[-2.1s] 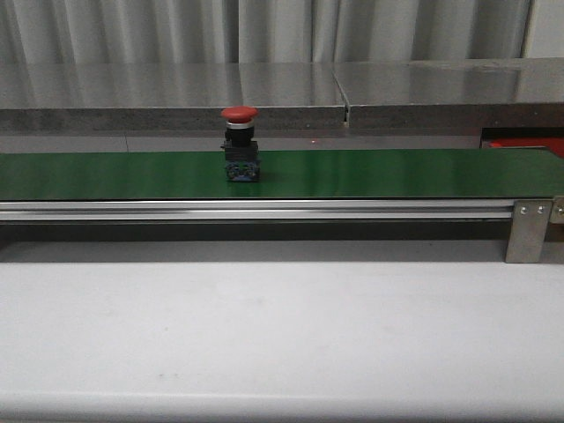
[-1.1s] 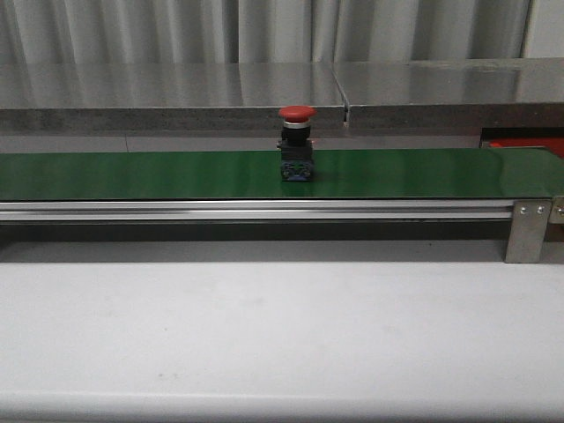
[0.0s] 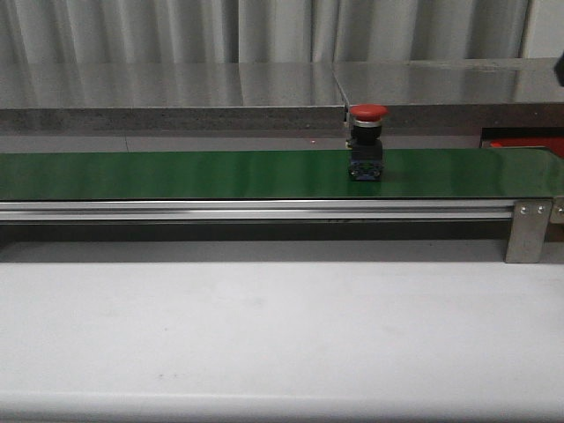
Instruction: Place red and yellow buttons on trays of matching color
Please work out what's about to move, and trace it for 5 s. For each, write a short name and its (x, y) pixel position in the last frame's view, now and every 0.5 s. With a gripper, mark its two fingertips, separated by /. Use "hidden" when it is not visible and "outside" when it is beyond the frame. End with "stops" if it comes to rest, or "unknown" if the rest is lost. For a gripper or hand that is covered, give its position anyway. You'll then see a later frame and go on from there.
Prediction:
red push button: (367, 143) (397, 143) (421, 143) (471, 106) (537, 79) (558, 127) (561, 155) stops
robot's right gripper: outside (424, 113)/(469, 119) (395, 117)/(432, 122) (426, 97)/(450, 101) (536, 51)/(560, 56) (535, 116)/(556, 121) (536, 136)/(558, 141) (531, 112)/outside outside outside outside

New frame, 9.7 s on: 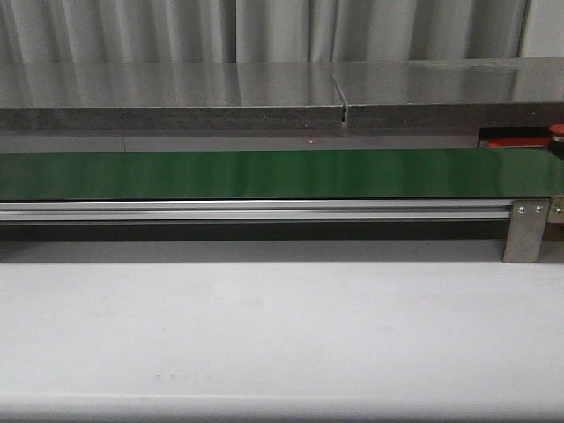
yellow push button: hidden hidden hidden hidden hidden hidden hidden hidden hidden (0, 159) (6, 143)

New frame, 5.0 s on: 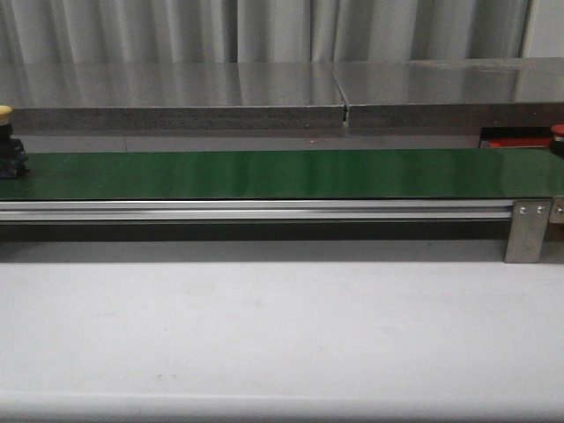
yellow push button: (6, 143) (26, 142) (54, 142) (84, 141) (111, 141) (137, 141) (164, 141) (190, 141) (216, 141) (242, 140) (268, 140)
red push button: hidden hidden hidden hidden hidden hidden hidden hidden hidden (15, 139) (30, 139)

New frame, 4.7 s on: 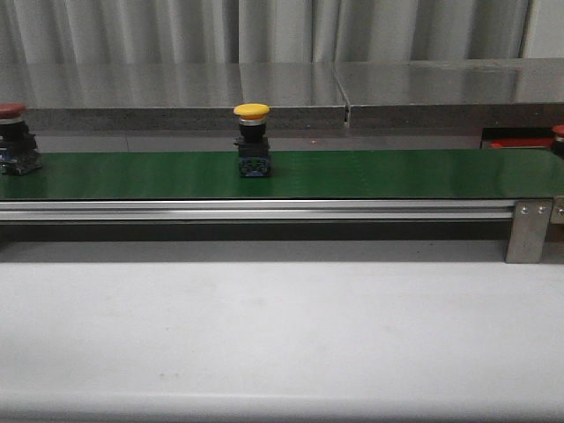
yellow push button: (253, 140) (279, 140) (304, 140) (331, 140) (356, 139) (387, 134) (426, 121) hidden hidden hidden hidden
red push button: (15, 139) (39, 139) (63, 139) (87, 138) (110, 138) (136, 137) (162, 137) (188, 137) (215, 137) (241, 137) (269, 137)
robot's right gripper: outside outside outside outside (405, 88)/(459, 92) (352, 117)/(397, 119) (393, 109)/(417, 111) outside outside stops

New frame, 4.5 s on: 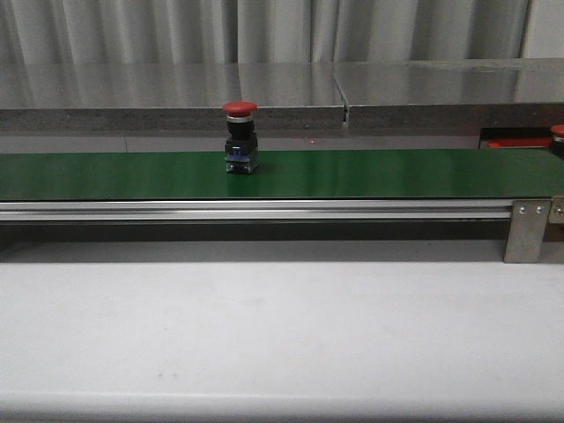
red push button: (241, 137) (269, 137) (297, 137) (325, 136) (353, 136) (380, 135) (401, 134) hidden hidden hidden hidden
robot's right gripper: outside outside outside (519, 102)/outside (390, 110)/(435, 111) (360, 112)/(400, 115) (379, 115)/(403, 117) outside outside outside outside

